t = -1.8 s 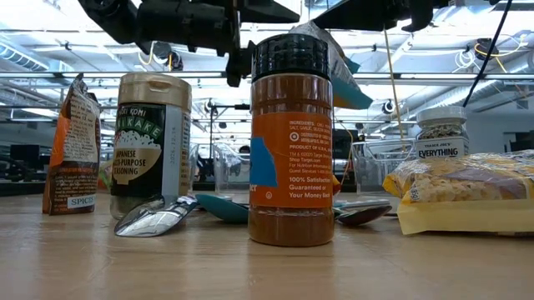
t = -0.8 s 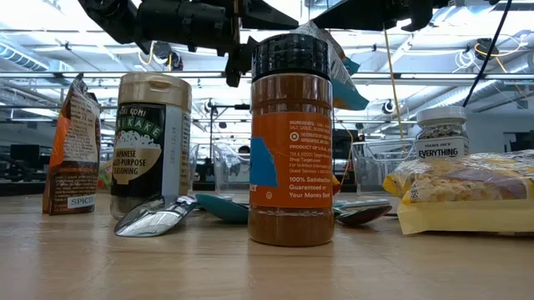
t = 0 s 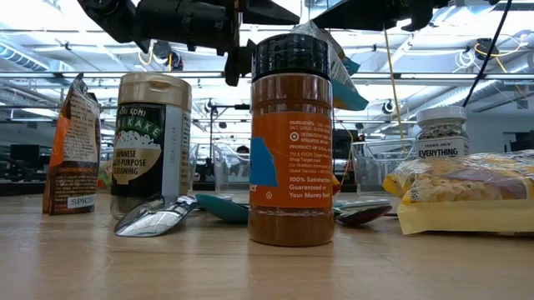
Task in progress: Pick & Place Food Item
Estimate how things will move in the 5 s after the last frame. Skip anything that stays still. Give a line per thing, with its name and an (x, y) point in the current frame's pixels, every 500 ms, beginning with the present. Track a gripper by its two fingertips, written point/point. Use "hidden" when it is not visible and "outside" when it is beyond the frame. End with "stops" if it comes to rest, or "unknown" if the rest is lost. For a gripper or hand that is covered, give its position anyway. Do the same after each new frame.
teal and silver snack bag: (320, 66) (319, 67) (315, 67) (312, 68) (287, 71) (253, 73) (177, 99) hidden hidden hidden hidden
robot's left gripper: (292, 55)/(299, 21) (298, 54)/(306, 19) (299, 53)/(304, 26) (300, 45)/(303, 34) (301, 35)/(301, 35) (244, 31)/(244, 30) (187, 64)/(187, 64) (173, 115)/(173, 115) (174, 132)/(175, 132) (174, 134)/(174, 134) (174, 154)/(175, 154)

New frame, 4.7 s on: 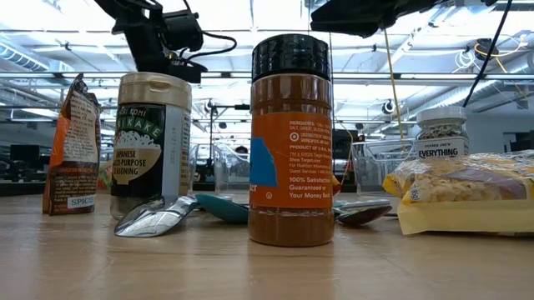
robot's left gripper: (177, 134)/(177, 135) (172, 160)/(173, 161) (167, 154)/(171, 159) (168, 125)/(176, 128) (195, 71)/(192, 56) (162, 41)/(150, 18) (153, 39)/(137, 14) (149, 35)/(128, 4) (131, 13)/outside stops
robot's right gripper: (316, 21)/(315, 28) (316, 21)/(315, 28) (316, 21)/(315, 28) (316, 22)/(315, 28) (319, 30)/(318, 35) (319, 29)/(318, 34) (319, 29)/(318, 34) (319, 29)/(318, 34) (319, 29)/(318, 34) (317, 10)/(315, 18) outside

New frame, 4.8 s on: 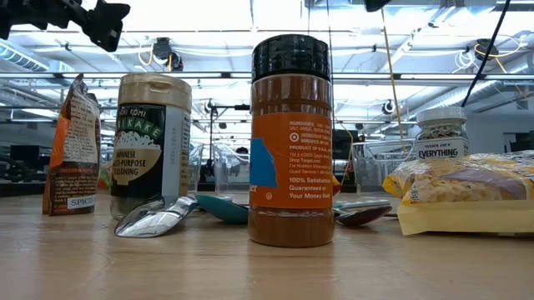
yellow snack bag: (471, 193) (471, 193) (472, 193) (472, 193) (478, 193) (481, 192) (454, 191) (432, 189) (431, 186) (429, 183) (428, 180)
white-lidded bagel seasoning jar: (442, 158) (442, 158) (444, 158) (451, 159) (455, 159) (456, 159) stops
robot's left gripper: (130, 10)/outside (130, 10)/outside (130, 11)/outside (130, 11)/outside (137, 23)/outside (143, 26)/outside stops
robot's right gripper: outside (393, 18)/(364, 33) (402, 119)/(379, 120) (423, 162)/(394, 159) (433, 165)/(421, 166) (411, 150)/(411, 150) (379, 113)/(379, 113) (390, 137)/(369, 136) (387, 158)/(367, 156) (386, 161)/(374, 160) (385, 168)/(384, 168)

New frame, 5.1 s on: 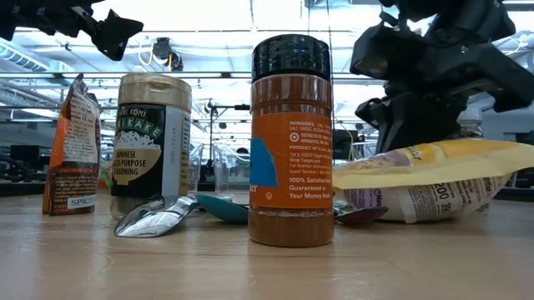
yellow snack bag: (428, 180) (370, 111) (321, 55) (313, 57) (315, 56) (312, 58) (303, 62) (275, 54) hidden hidden hidden
robot's left gripper: (143, 26)/outside (146, 16)/outside (184, 5)/outside (235, 21)/outside (295, 20)/outside (313, 33)/outside (313, 20)/(313, 10) outside (206, 36)/(206, 36) (163, 71)/(163, 71) (159, 116)/(160, 117)
robot's right gripper: (381, 167)/(380, 167) (357, 80)/(357, 80) (328, 1)/(328, 1) (321, 11)/(321, 11) (320, 13)/(320, 13) (320, 13)/(320, 13) (319, 14)/(319, 14) (316, 11)/(315, 11) (315, 4)/(312, 9) (313, 9)/(310, 13) (310, 13)/(308, 17)

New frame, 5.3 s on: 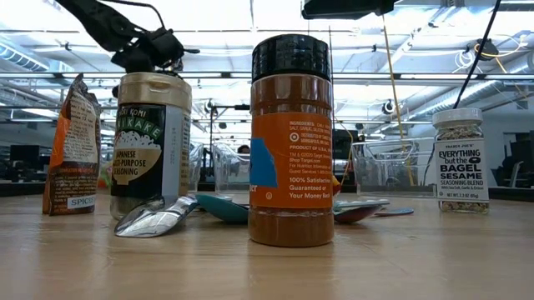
robot's left gripper: (156, 125)/(157, 125) (141, 122)/(143, 123) (113, 143)/(115, 143) (93, 145)/(108, 150) (105, 129)/(125, 134) (168, 110)/(177, 100) (191, 71)/(196, 51) (193, 68)/(197, 45) (193, 68)/(197, 45) (193, 69)/(196, 46) (192, 72)/(195, 50)
robot's right gripper: (310, 14)/(308, 17) (310, 14)/(308, 17) (310, 13)/(308, 17) (310, 13)/(308, 17) (312, 18)/(310, 22) (321, 69)/(322, 71) (324, 110)/(322, 112) (323, 154)/(320, 153) (329, 161)/(325, 159) (328, 161)/(325, 159) (323, 174)/(321, 171)

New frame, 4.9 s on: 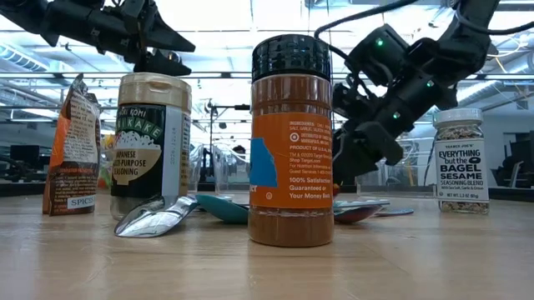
red and yellow snack packet: (307, 189) hidden (311, 190) (310, 190) hidden (308, 73) (313, 58) (317, 48) (318, 38) (340, 117) (359, 186)
robot's left gripper: (192, 71)/(196, 49) (191, 74)/(195, 52) (191, 74)/(195, 52) (191, 74)/(195, 52) (191, 75)/(195, 52) (194, 82)/(202, 53) (210, 91)/(223, 64) (234, 95)/(239, 58) (251, 85)/(248, 41) (261, 43)/(258, 27) (265, 45)/(270, 42)
robot's right gripper: (324, 177)/(321, 173) (330, 178)/(328, 176) (330, 178)/(329, 177) (327, 175)/(327, 175) (312, 122)/(312, 122) (315, 55)/(315, 55) (318, 47)/(318, 47) (317, 40)/(317, 40) (322, 30)/(322, 30) (330, 36)/(330, 36) (329, 39)/(329, 39)

